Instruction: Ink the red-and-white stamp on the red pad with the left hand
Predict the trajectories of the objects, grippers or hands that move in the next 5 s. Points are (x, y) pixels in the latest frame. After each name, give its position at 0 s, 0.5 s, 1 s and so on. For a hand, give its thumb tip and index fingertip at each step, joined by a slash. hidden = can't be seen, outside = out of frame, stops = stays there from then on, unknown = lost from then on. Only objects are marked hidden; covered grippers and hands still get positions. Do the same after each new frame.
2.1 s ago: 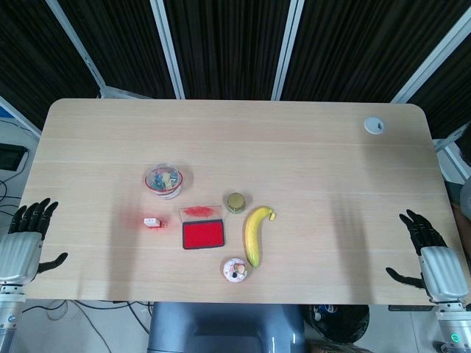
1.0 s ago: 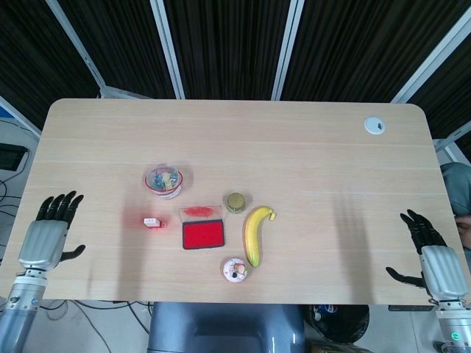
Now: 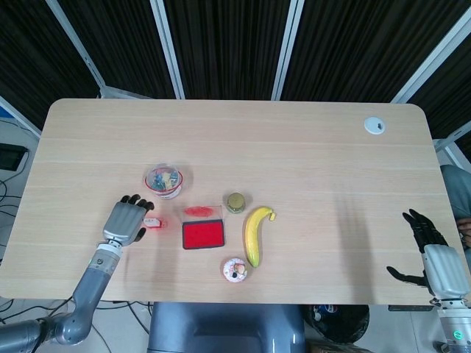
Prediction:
red-and-white stamp: (152, 223) (152, 223) (152, 223) (152, 223) (154, 223) (167, 224) hidden hidden hidden hidden hidden
left robot hand: (145, 228)/(153, 207) (152, 230)/(160, 211) (154, 228)/(160, 214) (154, 227)/(159, 215) (156, 226)/(162, 215) (171, 227)/(180, 215) (188, 230)/(198, 220) (196, 232)/(205, 221) (199, 235)/(208, 224) stops

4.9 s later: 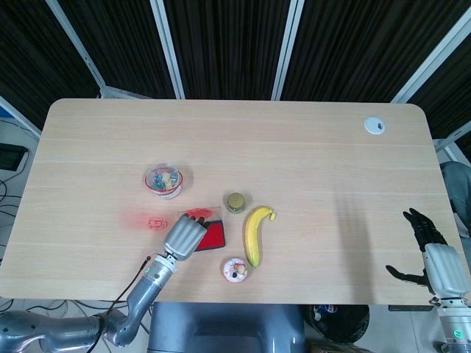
left robot hand: (199, 235)/(209, 224) (200, 236)/(210, 226) (199, 238)/(210, 228) (199, 238)/(209, 229) (198, 234)/(209, 223) (176, 228)/(185, 218) (160, 219)/(168, 207) (162, 221)/(170, 209) (160, 222)/(169, 210) (158, 223)/(167, 210) (156, 223)/(165, 210)

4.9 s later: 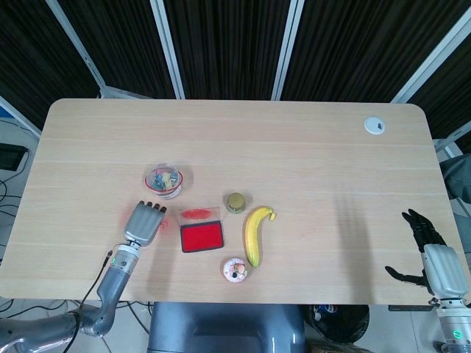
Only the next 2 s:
left robot hand: (156, 223)/(165, 210) (155, 224)/(163, 210) (154, 224)/(163, 210) (152, 229)/(161, 201) (120, 240)/(128, 193)

